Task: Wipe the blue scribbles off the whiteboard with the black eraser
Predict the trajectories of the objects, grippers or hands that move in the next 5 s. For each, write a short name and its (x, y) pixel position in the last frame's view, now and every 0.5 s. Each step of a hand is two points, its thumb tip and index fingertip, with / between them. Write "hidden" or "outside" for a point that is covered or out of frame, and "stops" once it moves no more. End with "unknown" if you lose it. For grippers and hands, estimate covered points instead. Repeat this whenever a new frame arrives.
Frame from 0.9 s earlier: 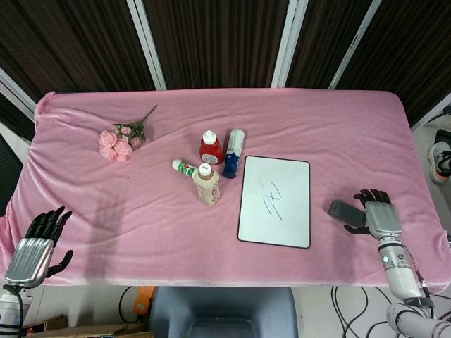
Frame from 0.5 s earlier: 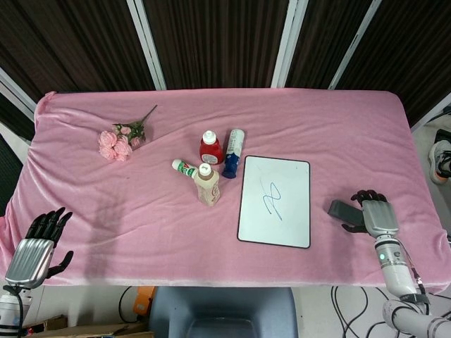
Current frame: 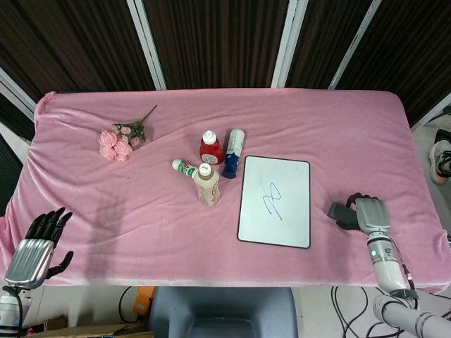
black eraser: (347, 215) (350, 215) (334, 192) (279, 192) (285, 192) (284, 187) (278, 193) (269, 203) (268, 222) (270, 228) (286, 208)
right robot hand: (337, 223)/(347, 206) (338, 218)/(352, 204) (323, 197)/(338, 182) (269, 198)/(278, 180) (274, 197)/(283, 180) (273, 192)/(283, 175) (269, 199)/(277, 181) (260, 211)/(266, 192) (260, 231)/(263, 211) (262, 238)/(265, 217) (277, 216)/(284, 197)

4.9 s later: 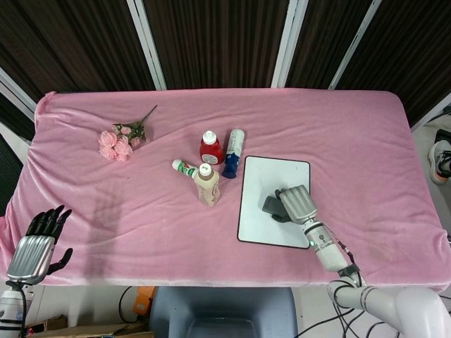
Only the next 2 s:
black eraser: (281, 208) (307, 208) (330, 209) (335, 213) (335, 213)
right robot hand: (272, 216)/(278, 197) (298, 215)/(306, 196) (320, 216)/(327, 196) (328, 222)/(328, 196) (333, 229)/(334, 189)

